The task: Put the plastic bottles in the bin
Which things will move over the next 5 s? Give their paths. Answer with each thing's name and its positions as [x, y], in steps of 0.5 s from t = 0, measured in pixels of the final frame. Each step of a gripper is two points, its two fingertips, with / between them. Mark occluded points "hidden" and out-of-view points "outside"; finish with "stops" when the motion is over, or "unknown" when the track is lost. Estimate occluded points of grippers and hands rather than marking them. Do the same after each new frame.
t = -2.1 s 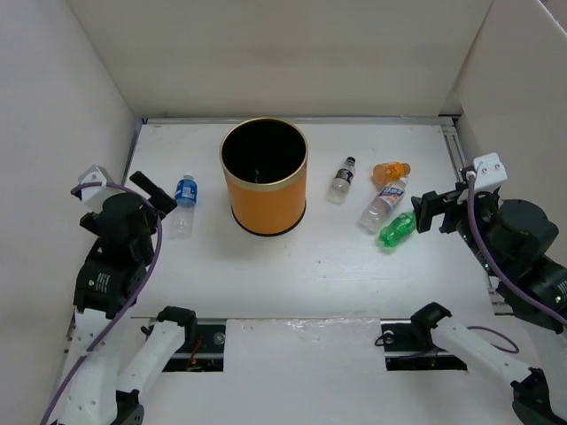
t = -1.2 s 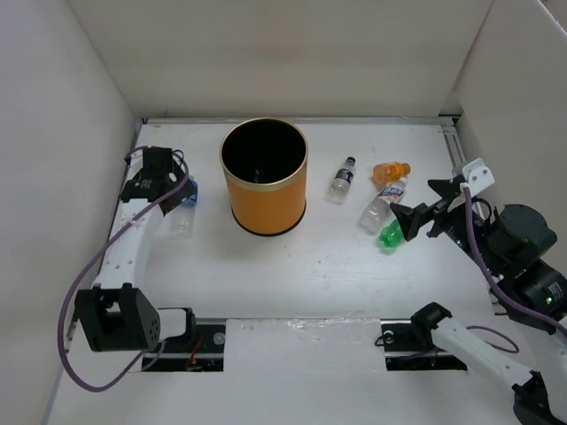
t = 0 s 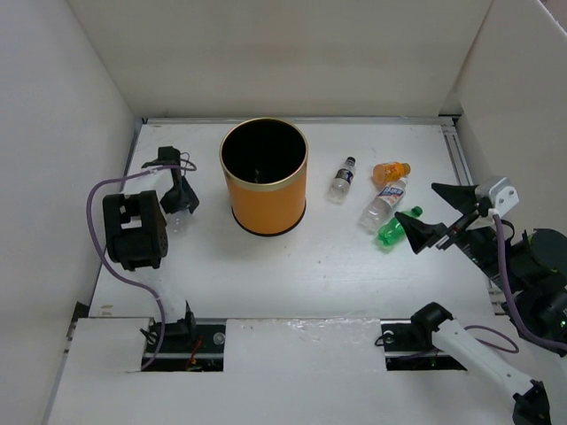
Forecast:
blue-label clear bottle: [181, 204] [169, 177] [173, 119] [218, 90] [260, 133] [268, 181] stops
green bottle: [398, 228] [398, 228] [398, 228] [399, 228] [398, 228] [398, 228] [399, 228] [402, 229] [409, 228] [419, 217] [430, 192]
robot's left gripper: [168, 223]/[189, 213] [159, 207]/[169, 200] [155, 124]/[168, 117] [235, 108]/[247, 108] [248, 130]/[276, 127] [233, 116]/[264, 115] [166, 139]/[203, 127] [167, 147]/[203, 133] [168, 148]/[203, 134] [169, 148]/[204, 134] [191, 144]/[226, 136]
robot's right gripper: [396, 209]/[430, 183] [393, 203]/[427, 176] [395, 193]/[432, 170] [401, 188]/[439, 168] [398, 188]/[436, 172] [390, 195]/[426, 197] [392, 208]/[422, 220] [396, 218]/[422, 235] [396, 228]/[415, 242] [406, 223]/[420, 235] [424, 192]/[439, 204]

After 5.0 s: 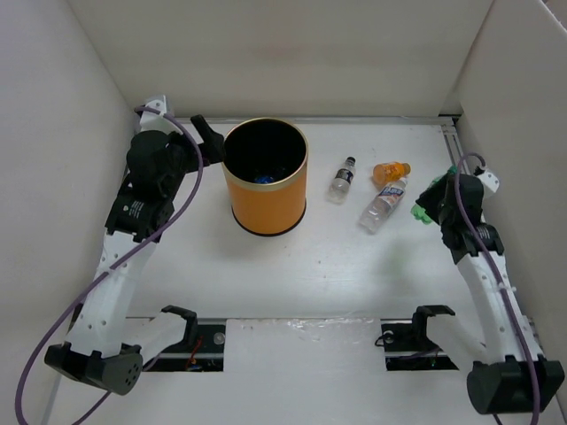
green bottle: [433, 197] [397, 161] [354, 174] [335, 178] [306, 159] [247, 108] [254, 146] [258, 166] stops
large clear bottle with white cap: [383, 205] [383, 205] [383, 205] [383, 205] [383, 205] [383, 205] [383, 205] [383, 205] [382, 205] [383, 203] [393, 189]
robot's left gripper: [187, 145]/[222, 136] [249, 140]/[275, 148] [321, 159]/[339, 179] [330, 157]/[348, 179] [328, 153]/[341, 163] [221, 68]/[242, 63] [232, 103]/[261, 98] [232, 106]/[266, 104] [218, 102]/[255, 101] stops
robot's right gripper: [424, 194]/[439, 207] [374, 171]/[386, 164] [346, 190]/[353, 174] [322, 201]/[327, 184] [319, 199]/[332, 172] [336, 190]/[359, 172] [362, 176]/[395, 171] [384, 180]/[416, 189] [369, 204]/[397, 215] [368, 210]/[389, 219] [373, 205]/[395, 214]

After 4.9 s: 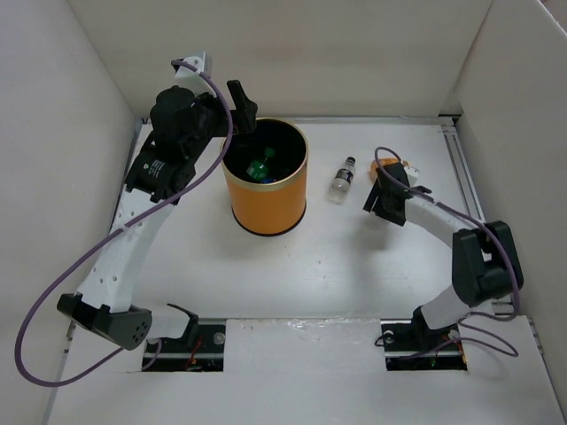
large clear bottle with white cap: [386, 198] [414, 156] [361, 152] [317, 154] [285, 156] [272, 140] [252, 130] [277, 154] [282, 152] [284, 155] [282, 150]
orange bottle: [388, 168] [389, 174] hidden [395, 175] hidden hidden [397, 176] [394, 179] [395, 179] [393, 177] [398, 179]
robot's left gripper: [219, 106]/[256, 105] [252, 109]/[283, 116] [292, 132]/[306, 154] [298, 135]/[307, 159] [302, 145]/[305, 158] [262, 101]/[278, 103] [229, 109]/[261, 105] [202, 95]/[239, 90] [204, 102]/[241, 96] stops
robot's right gripper: [371, 210]/[392, 219] [384, 180]/[408, 184] [348, 190]/[363, 170] [311, 195]/[320, 170] [284, 196]/[292, 172] [311, 177]/[334, 154] [351, 171]/[381, 160] [383, 168]/[414, 177] [385, 164]/[408, 181] [382, 169]/[403, 186] [385, 183]/[402, 196]

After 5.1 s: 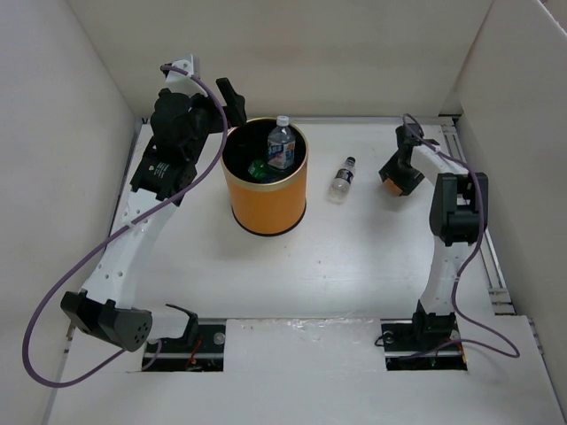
large clear bottle with white cap: [281, 149] [283, 151] [285, 152] [283, 151] [283, 152] [283, 153] hidden [283, 153] [284, 153] [285, 155] [284, 166]
orange bottle: [400, 180] [403, 168] [391, 146] [356, 125] [319, 121] [289, 120] [287, 135] [286, 137] [272, 131] [251, 137] [250, 174]
robot's left gripper: [206, 102]/[242, 97] [208, 103]/[244, 98] [244, 102]/[276, 109] [281, 117]/[301, 131] [285, 123]/[302, 138] [284, 122]/[300, 139] [285, 123]/[302, 139] [291, 123]/[301, 133] [265, 113]/[281, 114] [236, 109]/[257, 107] [229, 114]/[263, 110]
robot's right gripper: [387, 183]/[403, 195] [388, 182]/[406, 192] [383, 152]/[404, 155] [345, 149]/[362, 136] [289, 148]/[305, 135] [282, 149]/[298, 135] [278, 169]/[291, 152] [280, 166]/[293, 148] [271, 161]/[288, 140] [299, 148]/[319, 128] [329, 138]/[360, 130]

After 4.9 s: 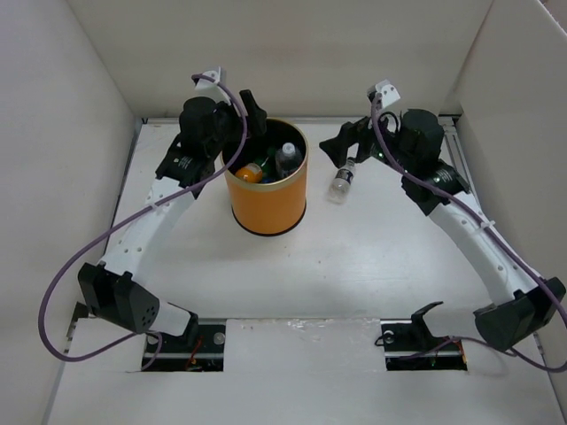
large clear bottle with white cap: [288, 161] [274, 177] stops
small black-capped bottle: [342, 180] [342, 180] [342, 180] hidden hidden [352, 137] [314, 133] [291, 135] [284, 138] [280, 147] [276, 156]
robot's left gripper: [232, 116]/[265, 113] [198, 97]/[236, 90] [204, 101]/[241, 94] [204, 101]/[240, 94] [224, 103]/[259, 104] [274, 117]/[296, 134] [291, 127]/[304, 147] [293, 128]/[304, 150] [291, 128]/[300, 136] [245, 116]/[270, 115] [224, 108]/[259, 106]
robot's right gripper: [321, 142]/[348, 127] [340, 169]/[369, 167] [331, 180]/[357, 181] [334, 190]/[354, 191] [352, 185]/[372, 185] [339, 171]/[356, 157] [299, 168]/[312, 149] [279, 172]/[290, 151] [278, 177]/[293, 148] [312, 184]/[331, 158] [360, 178]/[392, 155]

